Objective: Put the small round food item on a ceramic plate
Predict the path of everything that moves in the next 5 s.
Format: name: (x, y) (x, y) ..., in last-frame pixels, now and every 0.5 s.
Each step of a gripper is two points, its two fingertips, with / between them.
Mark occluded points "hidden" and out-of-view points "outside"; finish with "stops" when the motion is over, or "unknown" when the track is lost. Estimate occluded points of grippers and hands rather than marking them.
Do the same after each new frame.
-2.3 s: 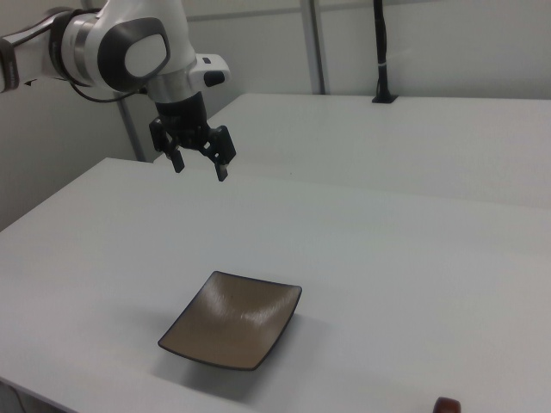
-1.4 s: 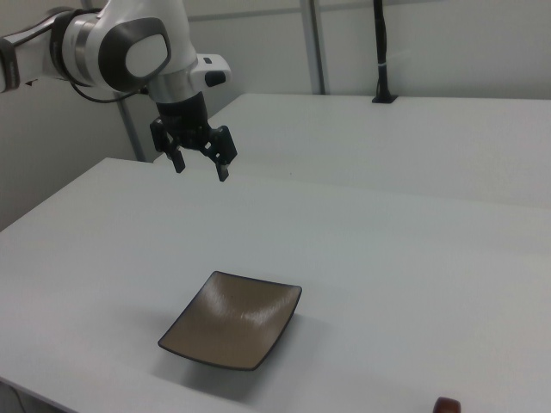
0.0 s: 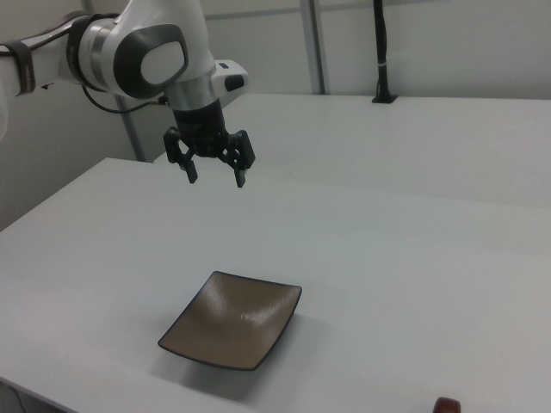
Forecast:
small reddish-brown food item: (446, 411) (446, 411) (446, 411) (446, 411) (446, 411) (446, 411) (446, 411) (446, 411) (444, 411) (441, 411) (410, 371)
gripper: (240, 185)/(196, 181) (290, 202)/(244, 196) (353, 227)/(305, 219) (401, 274)/(348, 266) (429, 321)/(373, 315) (448, 364)/(390, 358) (470, 397)/(410, 392) outside outside outside (435, 389)/(411, 386)

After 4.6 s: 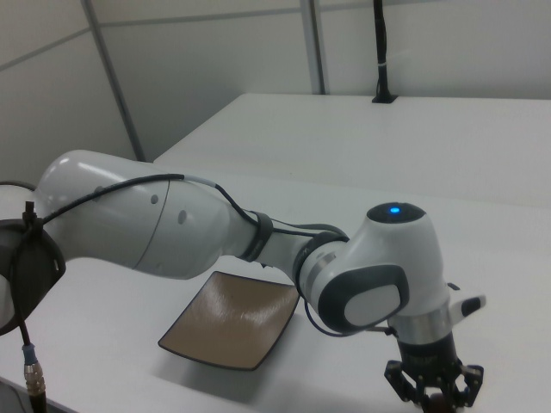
small reddish-brown food item: (440, 411) (398, 354) (340, 299) (277, 245) (245, 261) (230, 287) (230, 317) (230, 332) stops
gripper: outside (418, 366)/(394, 364) (349, 287)/(325, 286) (293, 249)/(271, 248) (257, 263)/(237, 261) (238, 295)/(218, 292) (243, 321)/(222, 318) (247, 330)/(225, 327) (254, 293)/(211, 288) (239, 214)/(194, 212) (217, 176)/(179, 168)

